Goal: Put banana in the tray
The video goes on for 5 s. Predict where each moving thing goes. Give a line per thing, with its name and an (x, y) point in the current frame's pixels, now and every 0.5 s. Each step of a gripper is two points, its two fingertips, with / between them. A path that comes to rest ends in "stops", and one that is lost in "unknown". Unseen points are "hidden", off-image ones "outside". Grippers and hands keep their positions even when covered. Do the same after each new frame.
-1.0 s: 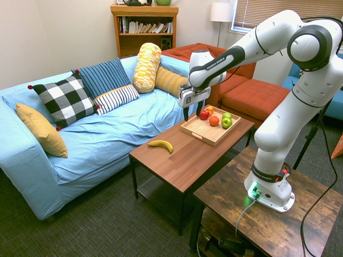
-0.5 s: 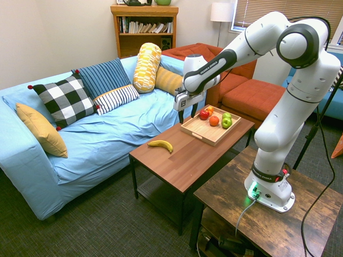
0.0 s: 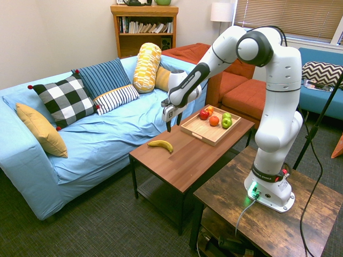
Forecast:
yellow banana: (161, 145) (161, 145) (161, 145) (161, 145) (161, 145) (161, 144) (161, 134) (179, 125) (197, 116) (203, 123) (203, 126)
robot gripper: (169, 132)/(178, 125) (162, 140)/(169, 133) (158, 148)/(166, 141) (158, 150)/(165, 143) (158, 149)/(165, 143) (160, 147)/(164, 142) (160, 137)/(164, 132) (178, 127)/(182, 124) (196, 118)/(201, 115) (202, 125)/(207, 122) (203, 128)/(207, 125)

